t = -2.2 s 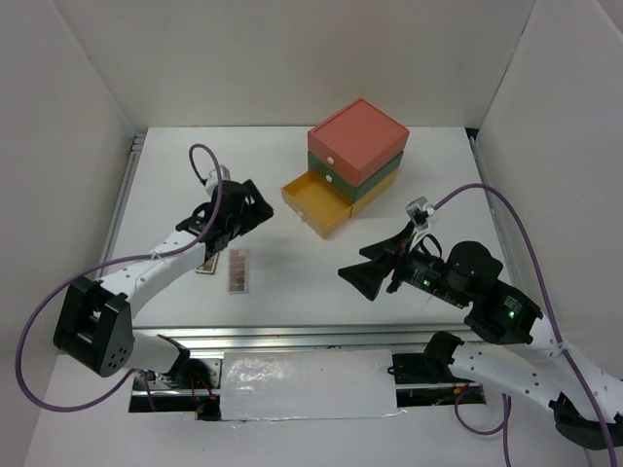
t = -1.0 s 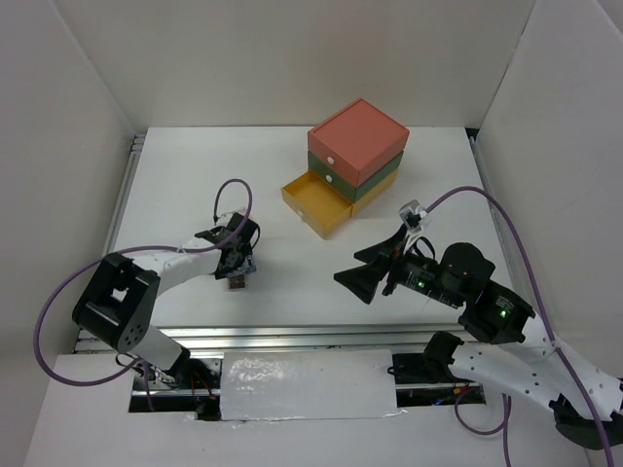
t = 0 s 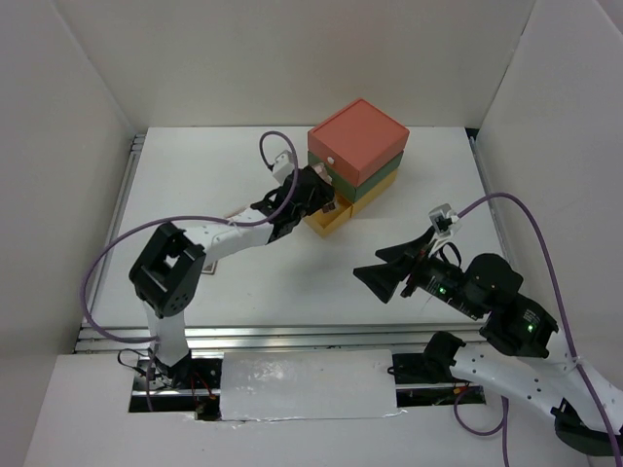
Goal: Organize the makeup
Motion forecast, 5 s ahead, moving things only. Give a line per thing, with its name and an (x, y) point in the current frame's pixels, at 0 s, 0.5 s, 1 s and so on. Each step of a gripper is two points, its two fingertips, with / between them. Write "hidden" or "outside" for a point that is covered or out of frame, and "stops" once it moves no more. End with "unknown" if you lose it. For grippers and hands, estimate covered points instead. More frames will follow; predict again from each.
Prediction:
pink-brown eyeshadow palette: (324, 187) (316, 200) stops
dark brown eyeshadow palette: (209, 253) (209, 253) (209, 253) (209, 253) (209, 253) (204, 254) (210, 235) (284, 194) (317, 203) (317, 209) (317, 209)
robot's left gripper: (315, 197)/(331, 186) (306, 196)/(328, 176) (235, 187)/(260, 165) (188, 257)/(216, 241) (195, 263)/(223, 248) (195, 260)/(215, 250) (199, 249)/(217, 237) (270, 203)/(284, 192) (307, 192)/(323, 176) (282, 175)/(304, 153) (226, 215)/(251, 198)
robot's right gripper: (352, 266)/(373, 249) (354, 268)/(375, 252) (351, 269)/(372, 253) (342, 276)/(361, 258) (341, 277)/(360, 258) (341, 277)/(359, 258) (343, 276)/(361, 257) (346, 274)/(365, 255) (356, 274)/(375, 255) stops

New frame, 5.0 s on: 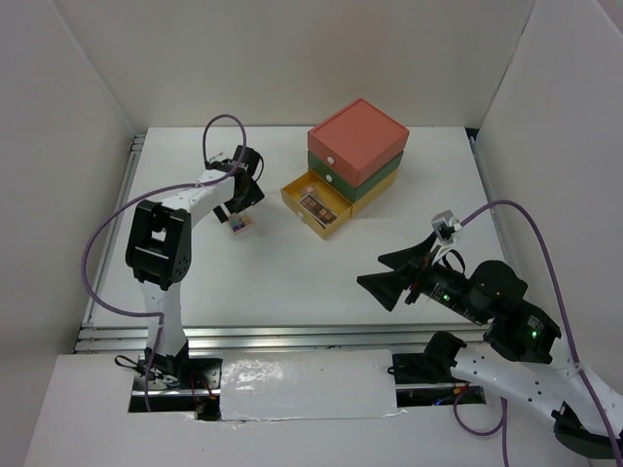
dark brown eyeshadow palette: (317, 209) (317, 209) (317, 209) (317, 209) (317, 209) (317, 211) (316, 211) (324, 203) (334, 196) hidden hidden
small colorful square palette: (239, 221) (239, 221) (242, 221) (263, 214) (308, 192) (326, 197) (330, 197) hidden hidden hidden hidden
yellow drawer: (320, 201) (320, 201) (320, 201) (320, 201) (320, 201) (320, 201) (320, 201) (329, 195) (340, 187) (346, 182) (349, 181)
robot's left gripper: (226, 218)/(252, 203) (227, 225)/(252, 210) (229, 227)/(251, 214) (263, 212)/(286, 198) (300, 199)/(319, 183) (294, 196)/(317, 177) (275, 227)/(283, 222) (297, 209)/(310, 203) (304, 201)/(322, 191) (309, 198)/(327, 186) (304, 205)/(325, 189)
robot's right gripper: (355, 274)/(376, 255) (353, 274)/(374, 255) (353, 274)/(374, 255) (352, 274)/(373, 255) (353, 274)/(374, 255) (353, 274)/(374, 255) (350, 273)/(371, 255) (346, 273)/(368, 254) (340, 271)/(364, 253) stops

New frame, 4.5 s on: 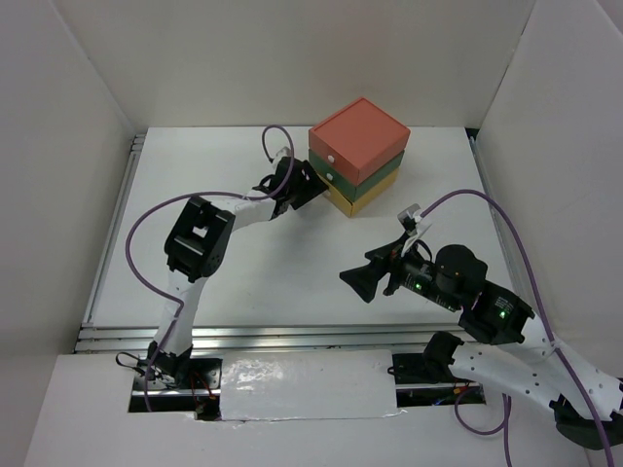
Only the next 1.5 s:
robot's left gripper: (309, 198)/(327, 186) (301, 207)/(322, 191) (224, 213)/(254, 196) (146, 258)/(180, 241)
robot's right gripper: (338, 270)/(363, 252) (338, 270)/(363, 252) (361, 251)/(390, 240) (409, 251)/(440, 245)

